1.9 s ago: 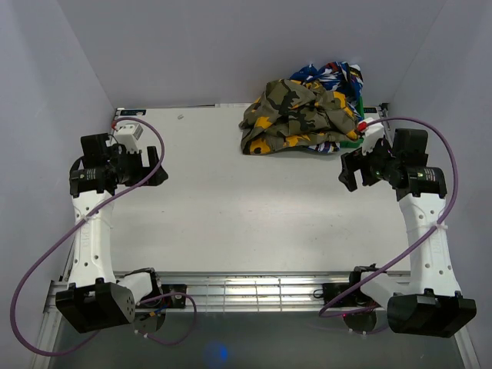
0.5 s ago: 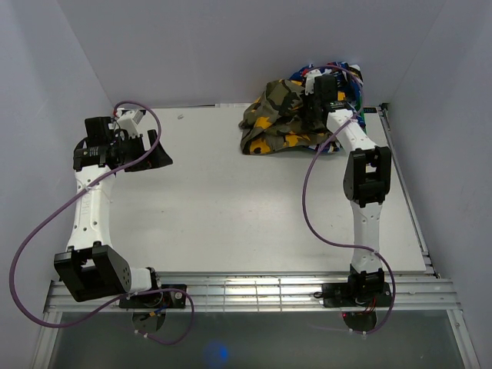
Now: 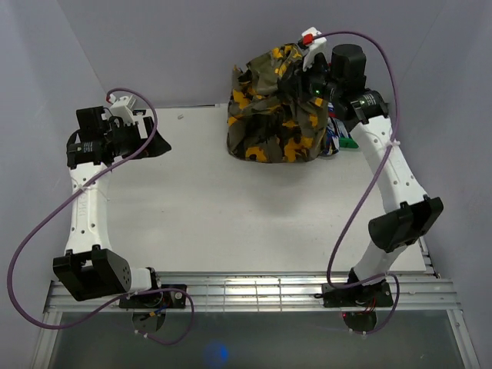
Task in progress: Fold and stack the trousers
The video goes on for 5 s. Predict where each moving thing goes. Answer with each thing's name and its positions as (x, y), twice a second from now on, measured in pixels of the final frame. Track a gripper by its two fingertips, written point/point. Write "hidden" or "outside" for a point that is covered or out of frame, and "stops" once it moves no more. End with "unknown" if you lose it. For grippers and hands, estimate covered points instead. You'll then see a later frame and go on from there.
orange camouflage trousers: (277, 111) (275, 169) (304, 199) (310, 204) (311, 204) (294, 207) (255, 214) (250, 215) (250, 215) (250, 215) (267, 195)
robot's left gripper: (149, 148)/(170, 146) (156, 154)/(175, 154) (178, 160)/(195, 163) (206, 155)/(223, 155) (221, 156)/(236, 150) (212, 162)/(212, 162) (106, 191)/(106, 191) (108, 206)/(108, 206) stops
robot's right gripper: (282, 84)/(283, 84) (305, 91)/(306, 90) (375, 167)/(376, 167) (379, 171)/(380, 170) (372, 170)/(373, 169) (374, 173)/(375, 173) (346, 185)/(373, 180) (361, 188)/(383, 185) (348, 182)/(366, 184) (347, 179)/(363, 182) (392, 157)/(392, 157)

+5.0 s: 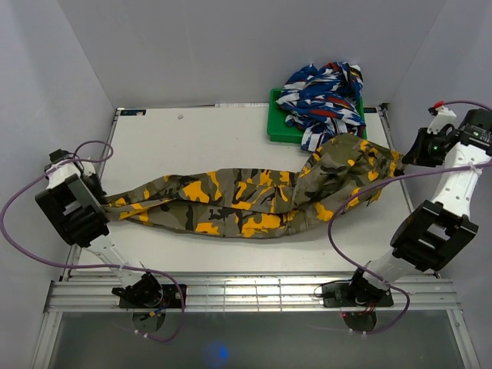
orange camouflage trousers: (268, 194) (263, 225) (263, 226) (263, 225) (263, 224) (264, 222) (267, 220) (272, 220) (275, 216) stops
robot's left gripper: (106, 206)/(106, 206) (99, 214)/(103, 212) (91, 188)/(110, 185) (101, 202)/(116, 206) (96, 203)/(111, 214) (101, 208)/(112, 216) (100, 193)/(100, 193) (85, 165)/(85, 165) (95, 190)/(95, 190) (113, 166)/(128, 156) (128, 167)/(140, 179)
robot's right gripper: (405, 160)/(405, 160) (399, 229)/(420, 230) (364, 171)/(378, 152) (319, 198)/(314, 177) (322, 193)/(322, 193) (337, 177)/(337, 177) (349, 172)/(349, 172) (359, 173)/(359, 173) (370, 175)/(370, 174) (357, 170)/(358, 170) (359, 166)/(359, 166)

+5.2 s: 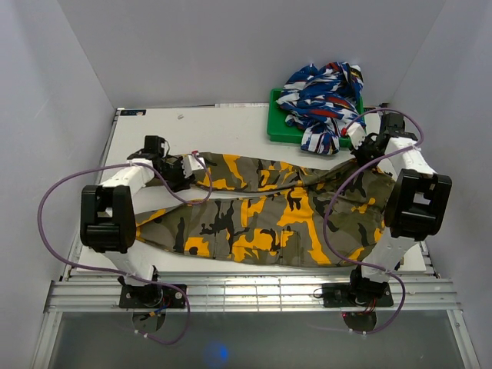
orange camouflage trousers: (275, 215) (276, 215) (277, 214) (275, 212) (268, 209) (266, 206) (258, 203) (258, 203) (265, 201) (270, 199) (269, 200)
robot's left gripper: (189, 179)/(191, 188) (192, 182)/(194, 190) (183, 169)/(186, 178) (166, 170)/(166, 170) (130, 159)/(130, 159) (150, 145)/(151, 145) (116, 154)/(135, 159) (136, 182)/(151, 189) (148, 187)/(148, 187) (120, 118)/(137, 120) (99, 178)/(120, 184)
robot's right gripper: (359, 164)/(359, 164) (359, 165)/(359, 165) (361, 167)/(361, 167) (360, 162)/(360, 162) (362, 168)/(362, 168) (350, 162)/(353, 159) (365, 160)/(385, 145) (352, 196)/(369, 183) (369, 206)/(387, 197) (384, 208)/(404, 198) (377, 198)/(395, 183)

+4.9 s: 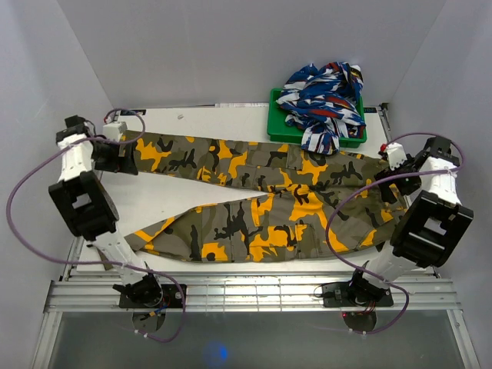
orange camouflage trousers: (269, 200) (269, 200) (269, 200) (269, 200) (260, 198) (260, 201) (266, 204) (266, 204) (261, 216) stops
robot's left gripper: (118, 170)/(137, 173) (104, 242)/(117, 250) (109, 257)/(121, 269) (102, 244)/(102, 244) (83, 182)/(101, 184) (110, 206)/(128, 208) (128, 233)/(142, 237) (130, 146)/(144, 148) (141, 177)/(153, 180) (103, 181)/(122, 183) (113, 143)/(129, 150)
robot's right gripper: (383, 199)/(403, 187) (360, 203)/(376, 186) (361, 221)/(375, 203) (365, 224)/(379, 206) (371, 221)/(386, 203) (370, 237)/(382, 225) (398, 238)/(410, 229) (373, 179)/(384, 169) (364, 195)/(371, 187) (363, 196)/(372, 183) (379, 168)/(387, 154)

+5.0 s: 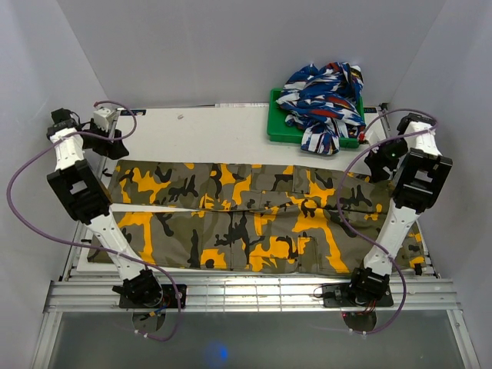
orange camouflage trousers: (261, 219) (261, 219) (261, 219) (260, 217) (258, 214) (254, 226) (259, 228) (250, 212) (250, 215) (250, 219) (250, 223)
robot's left gripper: (114, 144)/(129, 152) (124, 155)/(136, 166) (127, 153)/(135, 166) (135, 166)/(135, 167) (131, 171)/(131, 171) (119, 217)/(119, 217) (134, 241)/(134, 241) (113, 187)/(113, 187) (95, 193)/(95, 193) (95, 222)/(112, 233) (84, 210)/(103, 220)
robot's right gripper: (373, 181)/(379, 169) (369, 183)/(371, 178) (369, 182)/(370, 181) (367, 178)/(368, 178) (380, 152)/(380, 152) (391, 209)/(391, 208) (381, 227)/(381, 226) (373, 213)/(373, 212) (375, 229)/(375, 229) (377, 246)/(377, 246) (390, 238)/(397, 220)

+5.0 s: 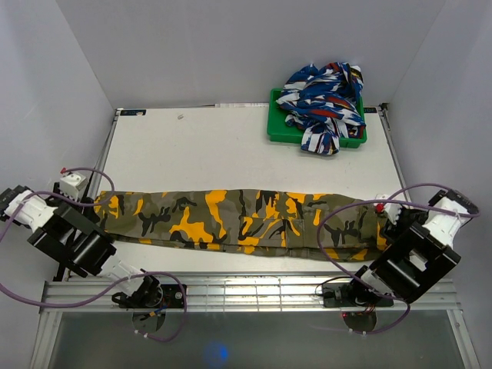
robot's left gripper: (80, 207)/(100, 218) (103, 234)/(115, 239) (71, 201)/(93, 209) (100, 193)/(110, 195) (100, 197)/(108, 198) (101, 201)/(105, 201) (106, 200)/(106, 200) (101, 186)/(101, 186) (101, 185)/(122, 189) (180, 213)/(188, 227) (174, 224)/(184, 245)
robot's right gripper: (386, 244)/(393, 226) (373, 229)/(381, 213) (364, 245)/(368, 235) (313, 211)/(314, 198) (282, 208)/(283, 196) (268, 198)/(271, 185) (269, 198)/(269, 198) (275, 203)/(276, 198) (295, 235)/(295, 222) (302, 247)/(302, 240) (301, 243)/(301, 243)

